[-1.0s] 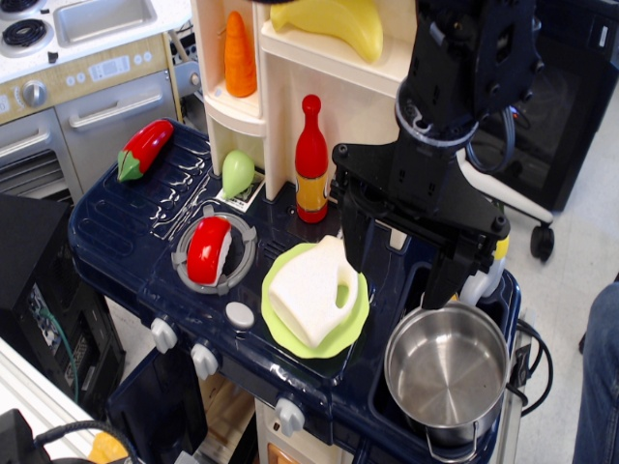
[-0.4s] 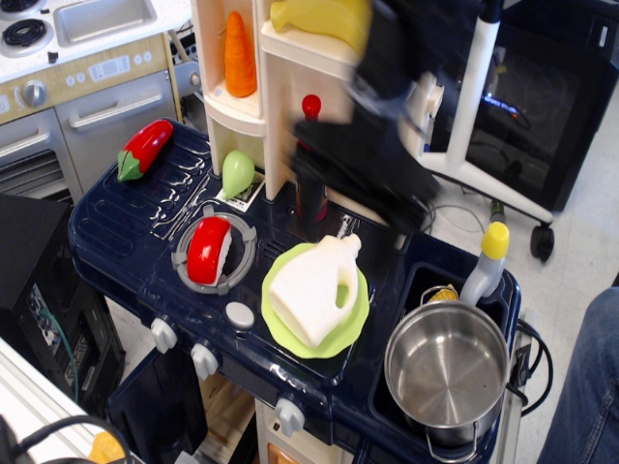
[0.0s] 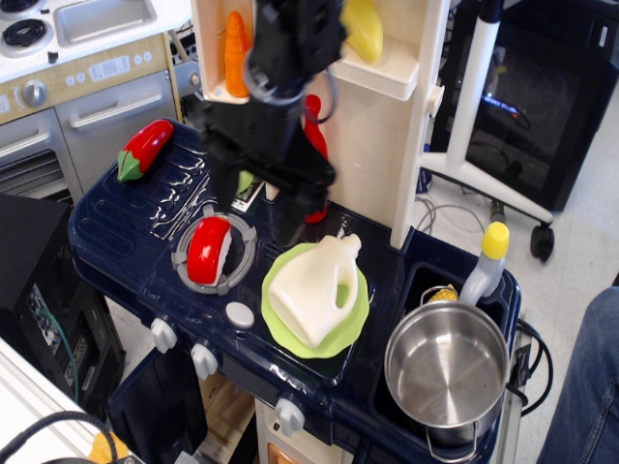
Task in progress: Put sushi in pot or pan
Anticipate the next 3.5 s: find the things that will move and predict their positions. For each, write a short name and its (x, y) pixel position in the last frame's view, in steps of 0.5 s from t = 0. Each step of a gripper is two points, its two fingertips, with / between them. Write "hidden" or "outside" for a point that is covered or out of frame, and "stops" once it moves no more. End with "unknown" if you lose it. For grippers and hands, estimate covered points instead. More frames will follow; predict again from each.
red and white sushi: (209, 250) (209, 250) (207, 250) (224, 239) (258, 220) (371, 275) (425, 324) (423, 370)
black robot gripper: (223, 206)/(285, 241) (182, 228)/(241, 262) (170, 254)/(221, 276) (200, 251)/(243, 267) (234, 232)/(281, 248) (343, 286)/(396, 304) (398, 334)/(450, 352) (379, 315)/(455, 350)

